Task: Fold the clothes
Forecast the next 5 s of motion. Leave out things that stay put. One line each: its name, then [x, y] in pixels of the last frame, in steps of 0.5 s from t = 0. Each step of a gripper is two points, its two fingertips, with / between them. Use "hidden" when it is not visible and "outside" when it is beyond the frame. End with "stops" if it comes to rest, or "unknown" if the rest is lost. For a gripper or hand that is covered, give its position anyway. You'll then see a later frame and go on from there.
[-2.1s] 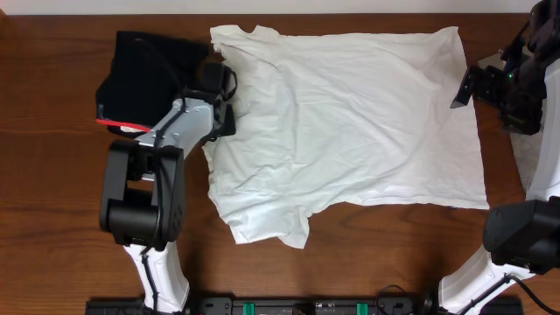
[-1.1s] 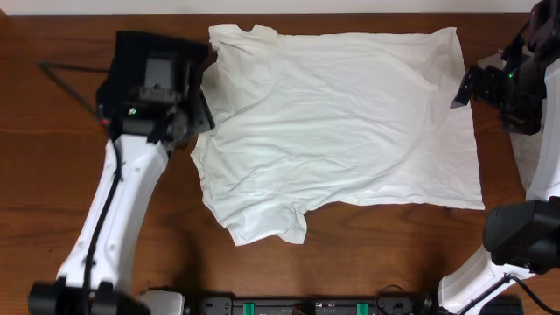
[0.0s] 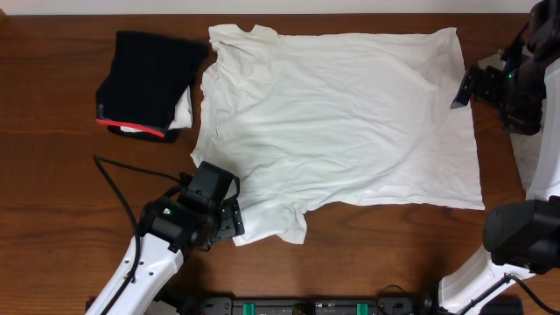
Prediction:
robot's left gripper: [201, 227]/[237, 219] [204, 228]/[241, 220] [205, 230]/[242, 222] [208, 227]/[244, 218] [208, 226]/[245, 218] [208, 226]/[245, 218] [208, 227]/[244, 219] [207, 229]/[243, 221] [207, 229]/[243, 221] [207, 236]/[244, 231] [221, 246]/[254, 242]
robot's right gripper: [453, 106]/[499, 128] [456, 96]/[502, 117] [476, 118]/[512, 138] [513, 180]/[533, 206] [487, 197]/[497, 218] [477, 189]/[486, 210] [464, 196]/[469, 214] [467, 205]/[470, 212] [472, 200]/[475, 208] [474, 206]/[474, 206] [474, 206]/[474, 206]

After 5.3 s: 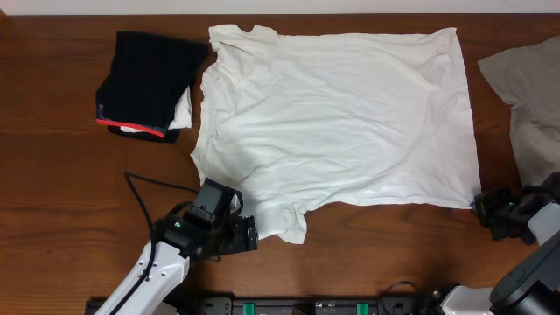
white t-shirt: [333, 125] [333, 125] [333, 125] [333, 126] [333, 131] [333, 143] [333, 152] [333, 146] [333, 133] [334, 121] [334, 120]
robot's left gripper: [227, 239]/[259, 235] [230, 235]/[258, 230] [229, 235]/[256, 229] [242, 235]/[242, 235] [238, 237]/[239, 237] [238, 254]/[239, 254] [236, 261]/[237, 260] [247, 224]/[247, 224] [231, 173]/[232, 173] [234, 141]/[235, 141] [231, 132]/[232, 132]
robot's right gripper: [474, 206]/[474, 206] [474, 206]/[474, 206] [474, 206]/[474, 207] [474, 206]/[474, 206] [473, 219]/[473, 219] [498, 222]/[498, 222] [507, 218]/[507, 218] [512, 201]/[512, 201] [512, 171]/[512, 171] [505, 147]/[505, 147] [495, 135]/[495, 135]

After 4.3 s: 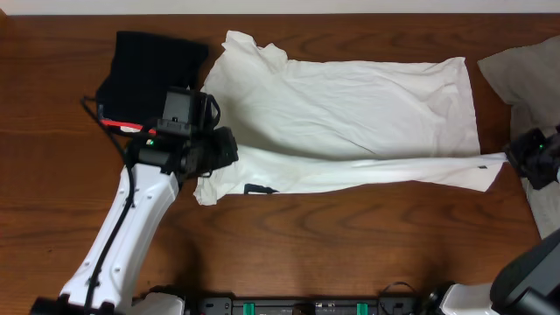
robot's left gripper: [231, 148]/[232, 148] [234, 137]/[234, 137] [223, 129]/[224, 129] [219, 128]/[219, 128] [219, 129]/[220, 129] [219, 128]/[220, 128] [201, 122]/[235, 116] [186, 158]/[216, 149] [189, 189]/[219, 182] [197, 195]/[226, 190] [194, 195]/[223, 190]
robot's right gripper: [511, 156]/[511, 156] [497, 138]/[497, 138] [487, 131]/[487, 131] [479, 121]/[479, 121] [485, 117]/[485, 117] [473, 113]/[474, 114] [454, 102]/[485, 125] [465, 107]/[501, 133] [460, 118]/[496, 144] stops

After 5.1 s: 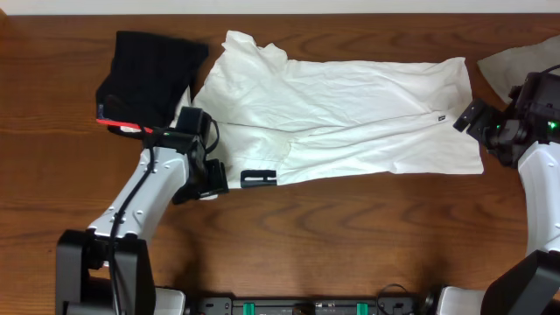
robot's left gripper: [192, 193]/[220, 188] [193, 192]/[217, 186] [195, 195]/[217, 190] [203, 192]/[209, 191] [199, 182]/[200, 182] [185, 180]/[207, 177] [179, 155]/[203, 150] [192, 162]/[216, 155] [202, 176]/[224, 168] [205, 178]/[226, 172] [200, 177]/[222, 171]
robot's right gripper: [460, 118]/[496, 144] [460, 118]/[496, 144] [460, 118]/[496, 144] [460, 118]/[496, 144] [460, 118]/[496, 144] [460, 118]/[496, 144] [460, 117]/[497, 143] [450, 131]/[463, 140] [452, 160]/[452, 160] [459, 170]/[459, 170] [477, 176]/[477, 176]

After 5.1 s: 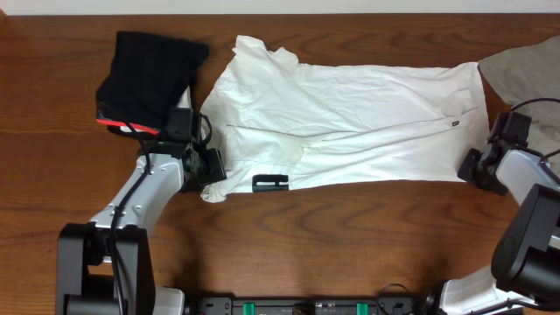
white t-shirt: [342, 123] [342, 123] [342, 123] [342, 123] [344, 126] [343, 130] [336, 141] [333, 147] stops
robot's left gripper: [200, 177]/[222, 171] [200, 175]/[217, 170] [214, 172]/[214, 172] [225, 180]/[226, 179] [224, 178]/[225, 178] [221, 186]/[221, 185] [213, 207]/[214, 207] [205, 194]/[213, 192] [196, 107]/[226, 102] [215, 91]/[245, 86] [208, 97]/[248, 91]
robot's right gripper: [479, 178]/[479, 178] [468, 171]/[468, 171] [450, 152]/[450, 152] [442, 166]/[442, 166] [451, 179]/[451, 179] [451, 181]/[451, 181] [450, 202]/[450, 202] [458, 191]/[458, 191] [462, 133]/[485, 144] [475, 83]/[499, 95] [475, 89]/[488, 98]

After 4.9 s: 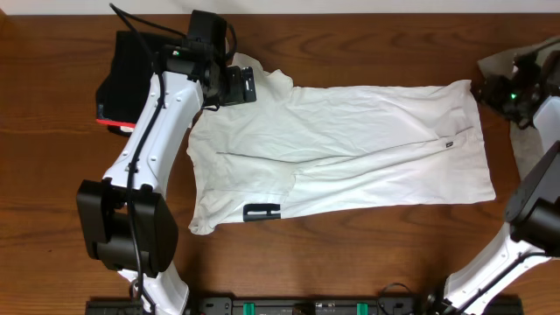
robot's right gripper: [474, 88]/[488, 97] [472, 90]/[482, 98] [460, 91]/[468, 97] [458, 86]/[467, 94] [458, 82]/[467, 90] [451, 83]/[464, 93] [457, 81]/[462, 86] [460, 76]/[464, 81] [466, 79]/[469, 81] [465, 83]/[469, 86] [456, 82]/[463, 87]

